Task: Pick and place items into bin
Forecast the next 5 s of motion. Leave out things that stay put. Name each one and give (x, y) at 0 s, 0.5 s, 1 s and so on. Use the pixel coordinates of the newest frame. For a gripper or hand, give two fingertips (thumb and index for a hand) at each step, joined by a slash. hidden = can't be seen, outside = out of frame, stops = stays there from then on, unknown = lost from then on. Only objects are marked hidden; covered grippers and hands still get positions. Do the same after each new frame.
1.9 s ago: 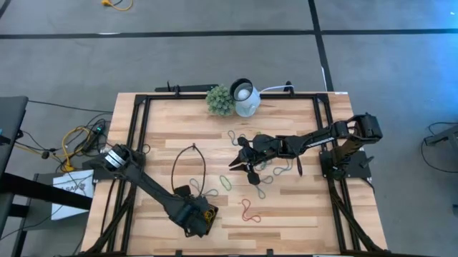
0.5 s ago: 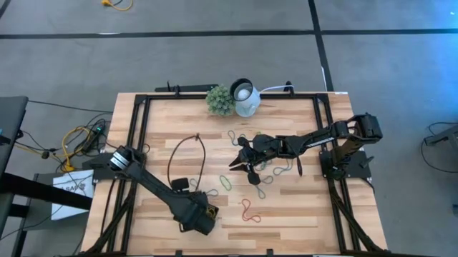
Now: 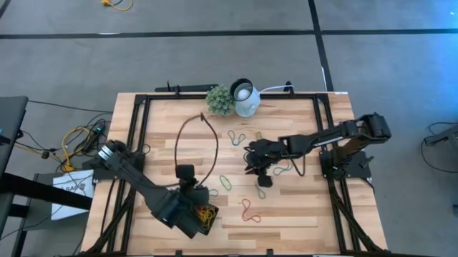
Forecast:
robot's left gripper: (198, 182)/(199, 188) (193, 162)/(195, 168) (221, 185)/(222, 191) (231, 185)/(232, 192) stops
robot's right gripper: (246, 174)/(246, 171) (271, 184)/(270, 180) (270, 197)/(270, 193) (257, 207)/(257, 204) (254, 211)/(254, 208) (255, 209)/(254, 206) (252, 207)/(251, 204) (238, 205)/(236, 201) (239, 192)/(238, 188) (245, 179)/(243, 175) (283, 155)/(281, 150)

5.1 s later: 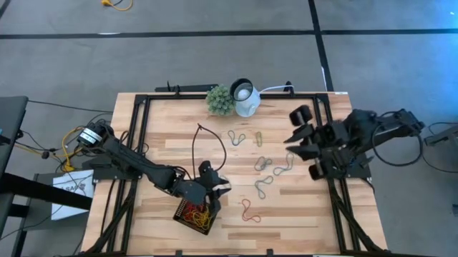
red rubber band: (249, 212) (249, 212) (249, 212) (249, 212) (249, 212) (249, 212) (249, 212) (244, 214) (230, 218) hidden hidden
robot's left gripper: (230, 183)/(231, 188) (230, 179)/(232, 184) (230, 181)/(232, 187) (233, 178)/(235, 183) (248, 193)/(250, 198) (245, 198)/(246, 203) (242, 193)/(243, 198) (241, 198)/(242, 200) (240, 199)/(240, 199) (205, 218)/(205, 218) (192, 208)/(192, 208)
robot's right gripper: (288, 148)/(286, 143) (245, 184)/(243, 180) (236, 199)/(234, 195) (253, 214)/(252, 211) (265, 202)/(265, 199) (266, 200)/(266, 197) (266, 201)/(266, 197) (266, 201)/(266, 197) (266, 201)/(265, 198) (266, 201)/(265, 198) (262, 203)/(262, 200)

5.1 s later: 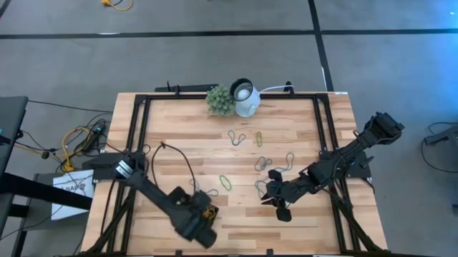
robot's left gripper: (192, 204)/(192, 204) (194, 205)/(194, 205) (197, 204)/(197, 204) (200, 207)/(200, 208) (205, 201)/(208, 209) (227, 145)/(230, 154) (215, 113)/(219, 122) (214, 112)/(217, 121) (214, 113)/(217, 121) (215, 116)/(218, 125) (215, 116)/(218, 125)
robot's right gripper: (262, 203)/(261, 200) (262, 189)/(261, 186) (262, 188)/(260, 184) (262, 188)/(262, 184) (268, 186)/(266, 182) (285, 166)/(284, 161) (284, 172)/(282, 164) (280, 155)/(280, 147) (281, 166)/(282, 159) (285, 169)/(286, 162) (284, 176)/(284, 169)

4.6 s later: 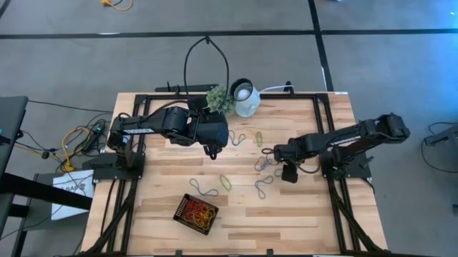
teal rubber band: (285, 166) (283, 165) (281, 165) (270, 165) (243, 171) (224, 178) (224, 178) (225, 178) (226, 175) (227, 172) (228, 168)
hand on the left: outside outside outside outside (389, 85)/(382, 88) (434, 141)/(424, 146) outside outside outside outside outside
robot's left gripper: (215, 116)/(218, 125) (215, 116)/(218, 125) (215, 117)/(218, 126) (214, 116)/(218, 124) (206, 110)/(211, 119) (198, 107)/(203, 116) (201, 118)/(204, 128) (207, 147)/(209, 156) (228, 155)/(231, 163) (233, 161)/(235, 170) (234, 161)/(236, 170)
robot's right gripper: (285, 169)/(286, 162) (284, 175)/(285, 168) (283, 173)/(283, 168) (270, 170)/(270, 170) (243, 177)/(243, 177) (223, 182)/(223, 182) (224, 188)/(224, 188) (231, 176)/(231, 176) (235, 173)/(235, 173) (233, 166)/(233, 166) (232, 163)/(232, 163)

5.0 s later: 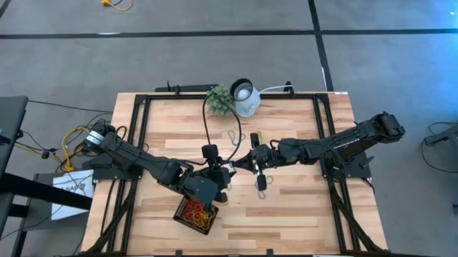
teal rubber band: (228, 168) hidden hidden hidden (198, 212) stops
robot's left gripper: (234, 161)/(236, 170) (236, 163)/(236, 163) (208, 168)/(208, 168) (194, 210)/(194, 210) (196, 206)/(196, 206) (193, 210)/(194, 215) (193, 179)/(194, 185) (189, 112)/(192, 118) (219, 118)/(220, 125) (239, 130)/(240, 135) (235, 137)/(236, 142)
robot's right gripper: (232, 163)/(232, 163) (232, 164)/(232, 163) (262, 158)/(261, 152) (295, 146)/(293, 140) (282, 152)/(281, 146) (281, 153)/(279, 147) (279, 156)/(278, 149) (298, 140)/(298, 134) (289, 144)/(289, 138) (285, 143)/(286, 138) (284, 143)/(285, 138)

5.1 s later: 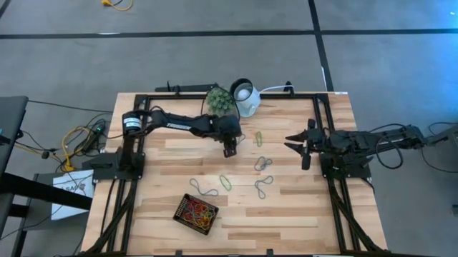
blue rubber band: (236, 138) (236, 138) (235, 140) hidden hidden hidden hidden hidden hidden (197, 211) (197, 211)
hand on the left: outside outside outside (361, 83)/(357, 87) (350, 38)/(347, 41) outside outside outside outside outside outside
robot's left gripper: (235, 138)/(236, 143) (236, 140)/(237, 145) (234, 147)/(234, 147) (210, 152)/(210, 152) (195, 199)/(195, 199) (201, 213)/(201, 213) (194, 219)/(195, 224) (199, 191)/(200, 197) (203, 172)/(204, 178) (199, 157)/(200, 164) (188, 146)/(189, 153)
robot's right gripper: (284, 143)/(285, 138) (284, 138)/(285, 133) (285, 130)/(287, 125) (284, 135)/(286, 131) (284, 137)/(285, 133) (283, 138)/(285, 133) (276, 141)/(278, 137) (270, 148)/(271, 143) (264, 164)/(265, 159) (261, 161)/(263, 158) (262, 160)/(262, 159)

